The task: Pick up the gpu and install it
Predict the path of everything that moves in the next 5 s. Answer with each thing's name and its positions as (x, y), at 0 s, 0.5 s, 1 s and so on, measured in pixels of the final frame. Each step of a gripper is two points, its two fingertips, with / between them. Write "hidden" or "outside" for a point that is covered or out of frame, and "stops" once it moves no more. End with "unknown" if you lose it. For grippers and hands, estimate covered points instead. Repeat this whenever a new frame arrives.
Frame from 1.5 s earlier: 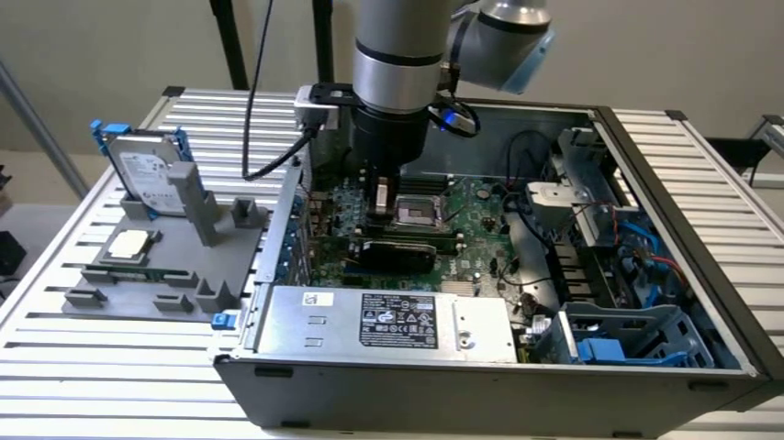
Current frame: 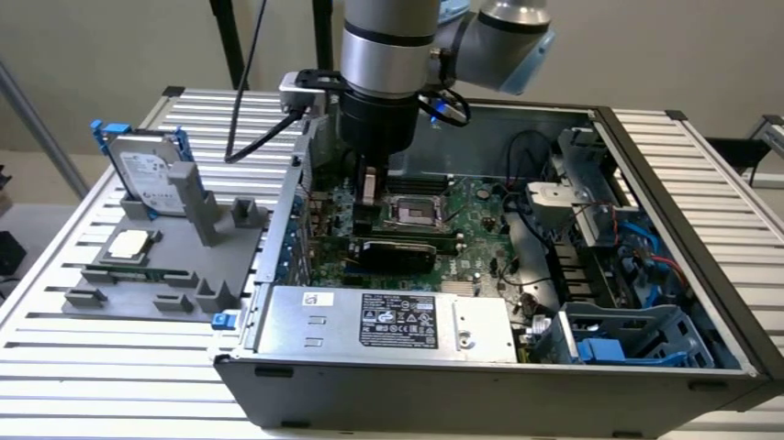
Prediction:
gripper: (362, 231)/(362, 232) (348, 231)/(348, 231) (335, 229)/(335, 230) (325, 228)/(325, 228) (321, 227)/(321, 228) (316, 226)/(316, 226) stops

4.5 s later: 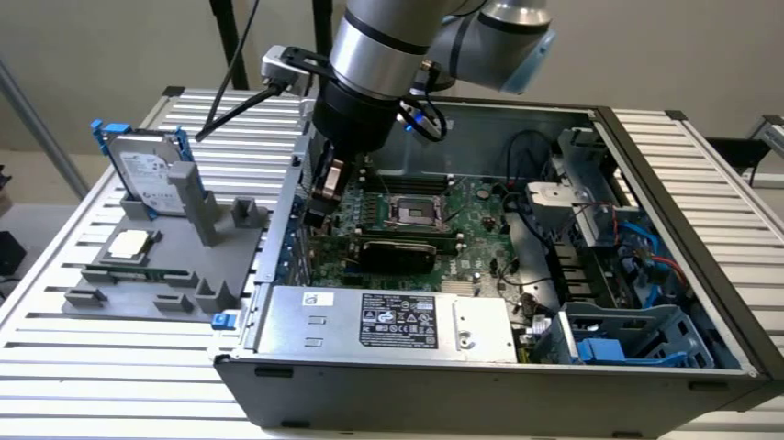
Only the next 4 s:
gripper: (312, 222)/(312, 222) (313, 221)/(312, 222) (311, 221)/(311, 221) (310, 220)/(310, 221) (309, 221)/(309, 221) (310, 219)/(310, 219) (318, 216)/(318, 216) (332, 218)/(332, 218) (349, 220)/(349, 220)

